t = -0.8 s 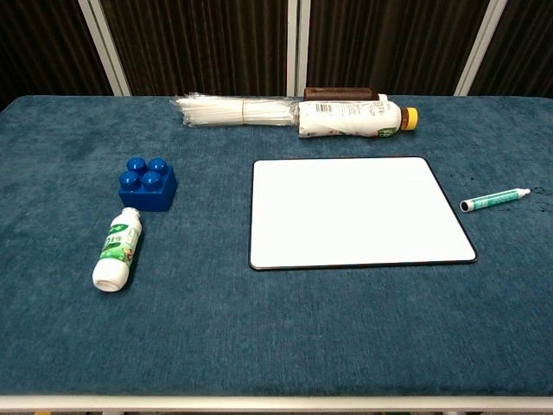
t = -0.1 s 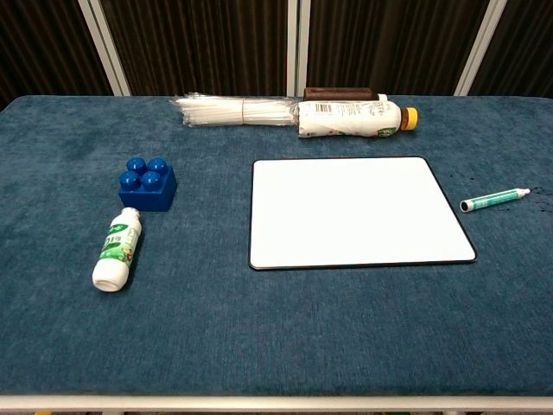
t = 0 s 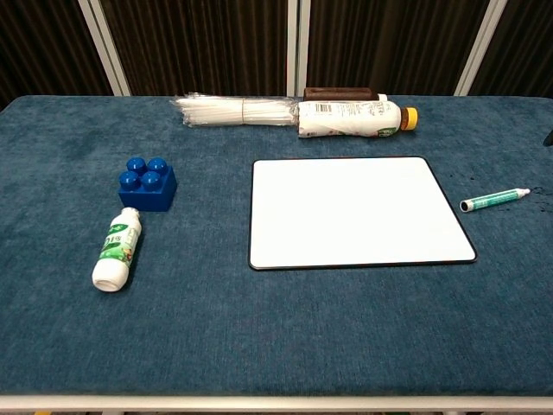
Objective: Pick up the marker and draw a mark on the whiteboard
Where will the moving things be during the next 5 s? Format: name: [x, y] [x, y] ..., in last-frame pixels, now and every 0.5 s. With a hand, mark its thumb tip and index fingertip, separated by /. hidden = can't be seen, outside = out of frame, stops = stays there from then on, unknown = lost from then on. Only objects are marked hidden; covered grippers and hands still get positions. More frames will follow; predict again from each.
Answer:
green and white marker: [494, 200] [494, 200] [494, 200] [493, 199] [456, 177] [380, 151] [340, 158] [330, 166] [325, 174] [335, 180] [413, 160]
five-fingered robot hand: [551, 180]/[545, 144] [509, 203]/[488, 182] [491, 207]/[477, 193] [482, 206]/[475, 197] [446, 182]/[442, 169] [374, 142]/[374, 130] [334, 146]/[335, 134] [323, 156]/[324, 144] [317, 166]/[317, 154] [326, 173]/[326, 162] [403, 156]/[402, 144]

